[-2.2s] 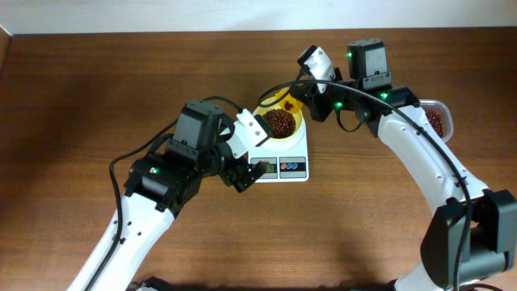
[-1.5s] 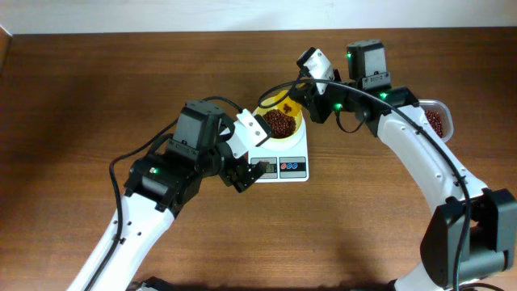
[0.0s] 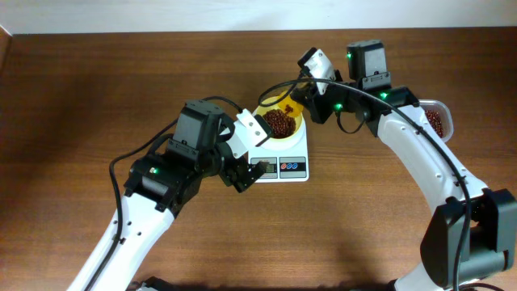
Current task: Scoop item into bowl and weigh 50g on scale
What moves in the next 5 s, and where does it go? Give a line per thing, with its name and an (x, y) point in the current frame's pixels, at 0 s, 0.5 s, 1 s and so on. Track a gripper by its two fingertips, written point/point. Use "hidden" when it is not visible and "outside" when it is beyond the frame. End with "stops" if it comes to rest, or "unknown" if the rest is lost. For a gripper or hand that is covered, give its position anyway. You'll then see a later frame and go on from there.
yellow measuring scoop: (296, 99) (297, 100) (306, 92) (360, 78) (414, 88) (434, 109) (430, 114) (422, 112) (418, 108) (417, 108) (423, 120)
robot's right gripper: (293, 96)/(293, 96) (293, 96)/(293, 96) (303, 86)/(303, 86) (369, 66)/(369, 66) (437, 81)/(437, 81) (433, 100)/(441, 104) (426, 96)/(431, 96) (417, 102)/(418, 102) (420, 100)/(420, 100) (423, 99)/(423, 99) (436, 106)/(437, 110)

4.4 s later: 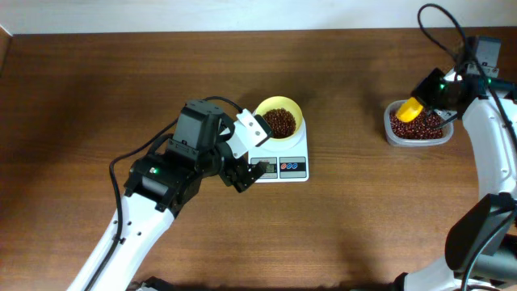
yellow measuring scoop: (415, 106) (422, 119) (425, 126) (425, 129) (419, 130) (414, 132) (412, 133) (417, 137) stops
robot's right gripper: (421, 96)/(421, 96) (436, 108)/(436, 108) (435, 101)/(439, 116) (432, 96)/(440, 120) (416, 91)/(429, 125) (408, 103)/(424, 139) (397, 120)/(422, 152) (425, 115)/(458, 144) (416, 115)/(457, 127) (432, 118)/(479, 126) (442, 119)/(493, 125)

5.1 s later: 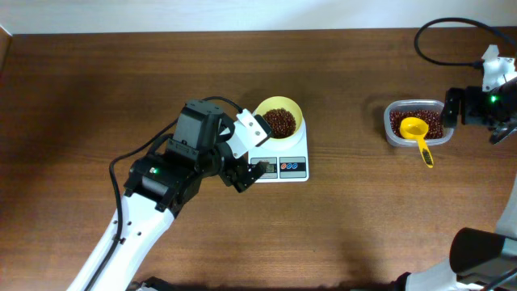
robot's left gripper: (239, 128)/(266, 164) (239, 128)/(266, 164) (239, 128)/(266, 164) (239, 128)/(266, 164) (239, 128)/(266, 164) (239, 128)/(266, 164) (239, 128)/(266, 164) (239, 128)/(266, 164) (240, 131)/(266, 166) (233, 152)/(268, 166) (242, 168)/(282, 170)

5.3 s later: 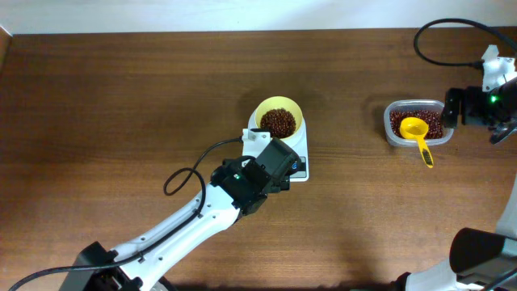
robot's left gripper: (238, 168)/(278, 167) (237, 168)/(277, 168) (237, 168)/(277, 168) (237, 168)/(276, 168) (237, 168)/(276, 168) (237, 168)/(277, 168) (234, 164)/(274, 168) (197, 176)/(235, 177) (159, 159)/(199, 164) (151, 162)/(194, 168) (155, 175)/(196, 178)

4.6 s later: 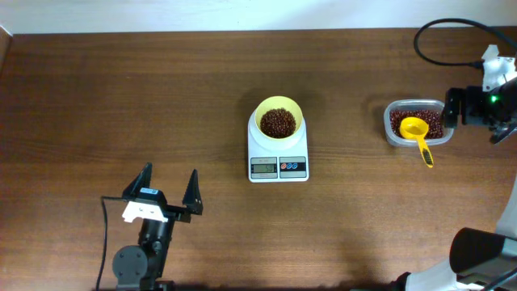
robot's left gripper: (151, 164)/(194, 170) (155, 175)/(196, 179) (154, 174)/(196, 180) (151, 174)/(194, 180) stops
robot's right gripper: (442, 120)/(493, 125) (442, 120)/(493, 125) (442, 120)/(493, 125) (442, 120)/(493, 125) (442, 120)/(493, 125) (442, 120)/(493, 125) (442, 120)/(493, 125) (443, 114)/(494, 119) (430, 59)/(485, 55) (414, 69)/(467, 62) (398, 101)/(448, 93)

